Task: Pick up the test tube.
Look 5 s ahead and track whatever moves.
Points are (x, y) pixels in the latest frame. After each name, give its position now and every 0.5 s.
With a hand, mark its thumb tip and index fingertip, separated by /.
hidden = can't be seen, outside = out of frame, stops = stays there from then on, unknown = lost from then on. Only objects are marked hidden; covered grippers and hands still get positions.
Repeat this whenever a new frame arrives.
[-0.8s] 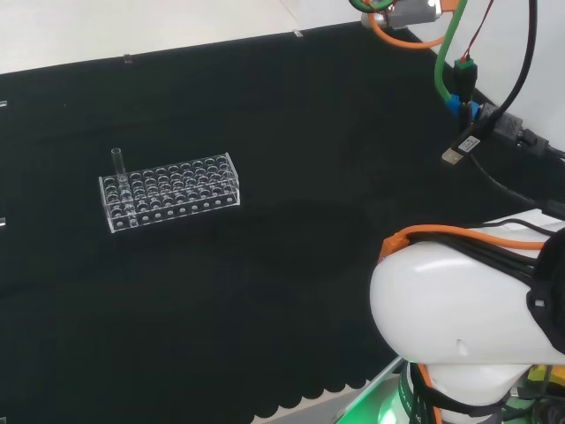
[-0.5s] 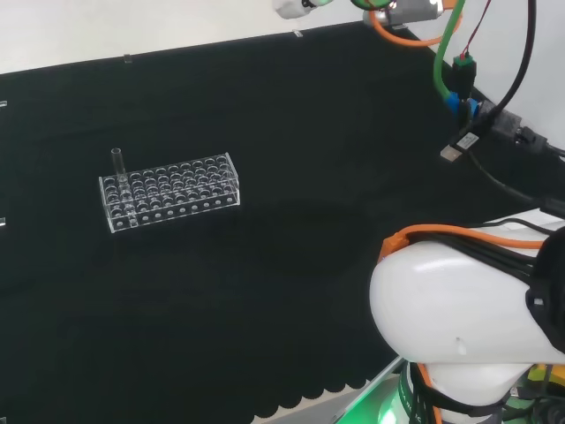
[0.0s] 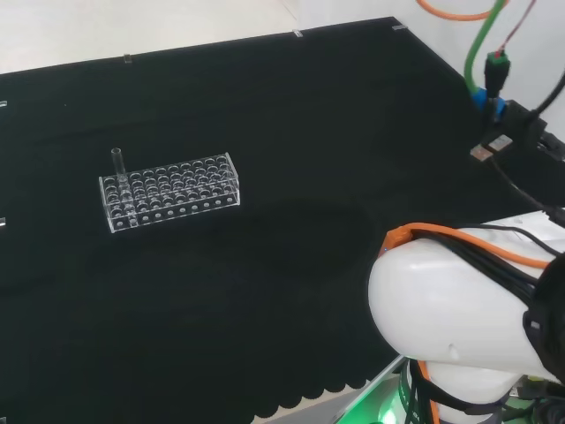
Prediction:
white and black robot hand: outside outside outside (265, 6)/(289, 1) (233, 34)/(255, 7) (200, 62)/(222, 12) (169, 87)/(189, 44) (139, 118)/(155, 75) (120, 151)/(132, 110) (110, 168)/(119, 128) (104, 173)/(109, 134)

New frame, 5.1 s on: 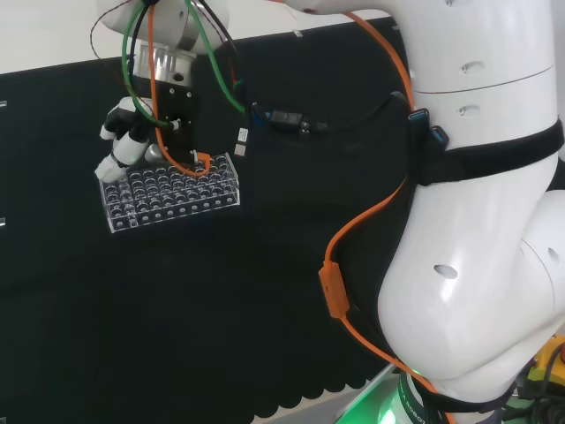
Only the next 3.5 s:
clear test tube: (124, 186) (124, 186) (124, 186) (124, 186) (122, 183) (119, 176) (116, 164) (112, 144)
white and black robot hand: (102, 174)/(107, 135) (107, 181)/(108, 147) (106, 181)/(106, 151) (106, 173)/(106, 154) (106, 168)/(105, 153) (105, 162)/(103, 147) (102, 150)/(100, 135) (100, 132)/(97, 116)

